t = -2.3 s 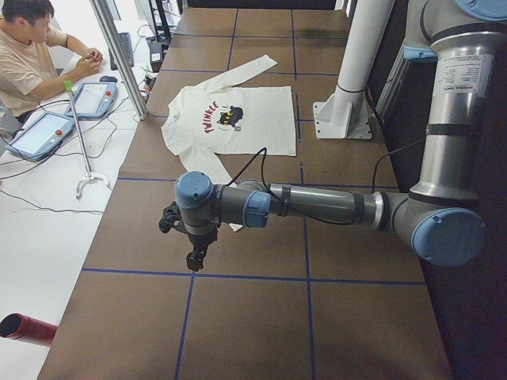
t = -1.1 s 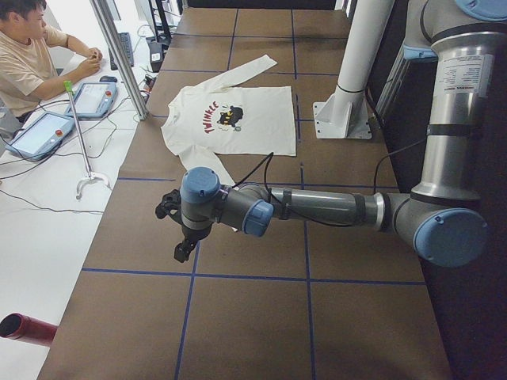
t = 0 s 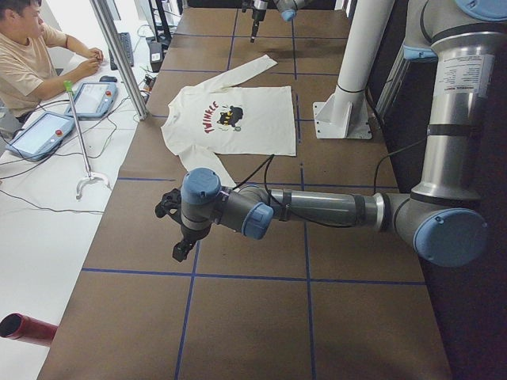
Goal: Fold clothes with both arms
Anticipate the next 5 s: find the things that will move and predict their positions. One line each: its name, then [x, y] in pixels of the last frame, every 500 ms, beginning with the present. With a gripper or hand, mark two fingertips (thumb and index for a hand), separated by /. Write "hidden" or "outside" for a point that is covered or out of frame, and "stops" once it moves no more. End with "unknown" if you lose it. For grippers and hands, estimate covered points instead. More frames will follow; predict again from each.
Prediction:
robot's right gripper: [252, 42]/[253, 38] [260, 54]/[260, 50] [263, 56]/[263, 53] [264, 57]/[265, 54] [266, 58]/[266, 55] [265, 57]/[265, 57] [255, 53]/[255, 53] [229, 50]/[229, 50] [199, 47]/[199, 47] [197, 88]/[197, 88] [196, 112]/[196, 112]

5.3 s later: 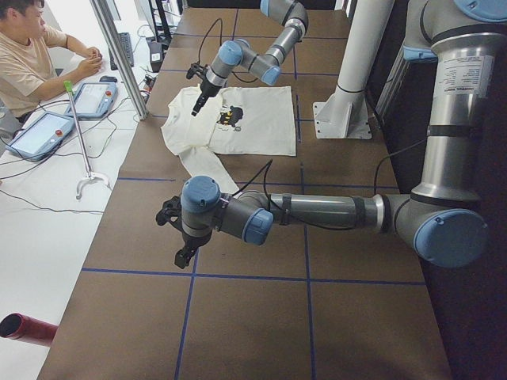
cream long-sleeve shirt with cat print: [222, 135] [222, 135] [222, 135] [222, 135] [222, 135] [222, 135] [222, 135] [222, 135] [221, 134] [223, 129] [225, 124]
hand on the left: [94, 58]/[101, 61] [94, 59]/[101, 61] [95, 59]/[102, 62] [95, 60]/[103, 63] [95, 62]/[103, 64] [95, 63]/[104, 65] [95, 63]/[104, 65] [96, 63]/[105, 66] [96, 63]/[104, 65] [85, 58]/[93, 59] [70, 50]/[78, 50]
hand on the right: [93, 55]/[100, 59] [93, 55]/[100, 59] [92, 56]/[99, 60] [89, 58]/[93, 62] [85, 62]/[81, 68] [82, 64]/[75, 71] [82, 65]/[75, 71] [82, 66]/[75, 72] [82, 66]/[75, 72] [74, 59]/[67, 63] [63, 51]/[57, 52]
robot's left gripper: [186, 263]/[204, 240] [166, 239]/[189, 221] [166, 210]/[189, 194] [210, 207]/[228, 192] [241, 213]/[256, 200] [249, 217]/[262, 207] [249, 220]/[260, 211] [253, 216]/[255, 214] [234, 199]/[234, 199] [196, 151]/[197, 151] [180, 93]/[180, 93]
robot's right gripper: [194, 115]/[196, 111] [187, 105]/[195, 95] [191, 72]/[195, 62] [203, 43]/[203, 34] [216, 32]/[215, 24] [220, 31]/[218, 23] stops

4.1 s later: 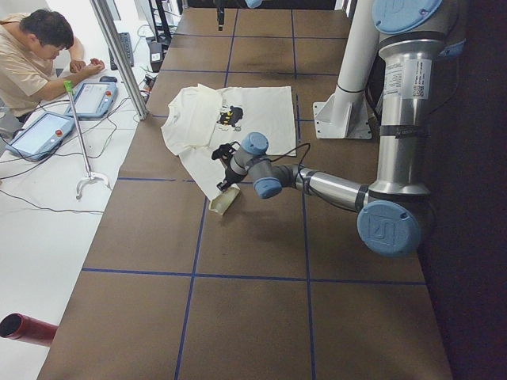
cream long-sleeve shirt with cat print: [221, 133] [223, 128] [225, 122] stops
hand on the left: [96, 63]/[104, 65] [81, 56]/[89, 57] [66, 49]/[74, 48] [58, 44]/[66, 44] stops
hand on the right: [82, 66]/[75, 72] [72, 57]/[65, 61] [61, 48]/[54, 49] [55, 44]/[49, 43] stops
robot's left gripper: [223, 190]/[223, 189] [190, 137]/[191, 136] [184, 83]/[184, 83] [211, 78]/[211, 77] [220, 78]/[220, 77] [219, 74]/[225, 65] [201, 85]/[211, 74] [165, 115]/[183, 107] [151, 129]/[172, 122] [152, 133]/[172, 124] [153, 136]/[172, 127]
robot's right gripper: [220, 31]/[219, 22] [221, 31]/[220, 23] [221, 31]/[220, 23] [221, 31]/[220, 23] [221, 32]/[220, 23] [220, 32]/[219, 24] [220, 45]/[219, 38] [216, 67]/[216, 58] [218, 88]/[217, 76] [221, 101]/[218, 87] [223, 100]/[217, 86]

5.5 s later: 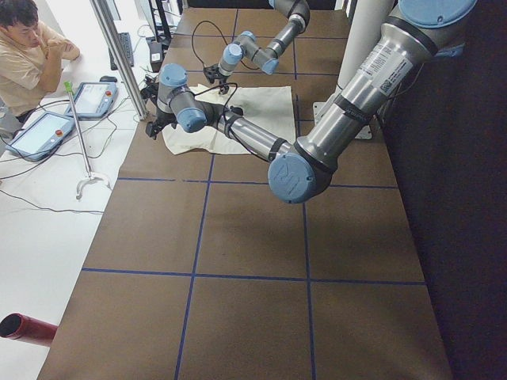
hand on the left: [58, 44]/[66, 42] [58, 44]/[66, 42] [59, 44]/[67, 43] [59, 45]/[67, 44] [58, 45]/[66, 44] [56, 46]/[65, 44] [59, 47]/[68, 46] [72, 51]/[80, 52] [84, 55]/[91, 58] [91, 57]/[98, 61] [92, 57]/[98, 61]
hand on the right: [55, 43]/[49, 42] [55, 43]/[49, 42] [56, 44]/[50, 44] [55, 45]/[49, 47] [53, 48]/[47, 51] [51, 50]/[45, 55] [54, 52]/[50, 58] [69, 54]/[69, 60] [84, 55]/[88, 61] [92, 56]/[98, 62] [93, 56]/[99, 62]
robot's left gripper: [155, 138]/[173, 129] [158, 136]/[176, 126] [180, 136]/[194, 122] [227, 135]/[233, 117] [264, 144]/[265, 131] [283, 154]/[282, 144] [290, 157]/[289, 148] [292, 156]/[291, 149] [292, 155]/[291, 151] stops
robot's right gripper: [220, 93]/[213, 80] [218, 79]/[211, 66] [224, 72]/[219, 60] [246, 68]/[246, 59] [269, 75]/[271, 69] [275, 78]/[279, 73] stops

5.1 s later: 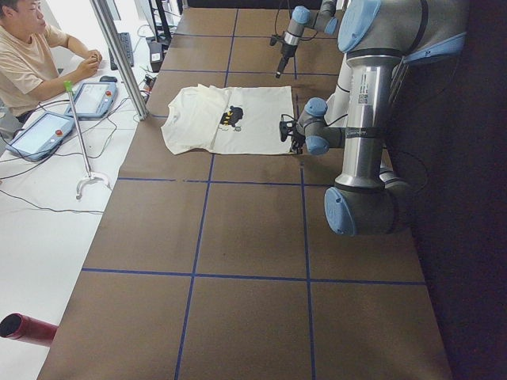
cream long-sleeve shirt with cat print: [227, 120] [227, 120] [227, 120] [227, 120] [232, 119] [242, 115] [252, 112] [248, 114] [243, 117] [239, 119] [236, 121]
robot's left gripper: [291, 151]/[291, 151] [289, 150]/[289, 149] [288, 150]/[288, 149] [288, 149]/[288, 149] [287, 149]/[287, 148] [293, 133]/[293, 133] [309, 102]/[309, 101] [287, 100]/[287, 99] [241, 107]/[241, 107] [217, 126]/[217, 126] [206, 143]/[207, 143]
robot's right gripper: [277, 78]/[281, 73] [284, 84]/[287, 79] [287, 87]/[290, 83] [289, 89]/[290, 86] [290, 90]/[290, 90] [289, 76]/[289, 76] [300, 47]/[300, 47] [281, 50]/[281, 50] [249, 55]/[249, 55] [232, 69]/[232, 69] [224, 81]/[224, 80]

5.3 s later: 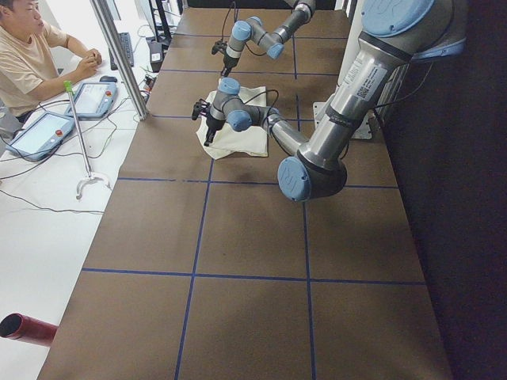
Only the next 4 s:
cream long-sleeve shirt with cat print: [234, 122] [234, 122] [234, 122] [234, 122] [234, 122] [234, 122] [233, 122] [227, 126] [215, 134]
robot's left gripper: [206, 146]/[206, 146] [212, 143]/[215, 136] [242, 150]/[247, 135] [261, 154]/[263, 146] [263, 155]/[264, 148] [265, 155]/[266, 149] [265, 153]/[265, 153] [236, 162]/[236, 162] [180, 166]/[180, 166]
robot's right gripper: [223, 81]/[223, 81] [219, 81]/[222, 75] [217, 79]/[222, 70] stops

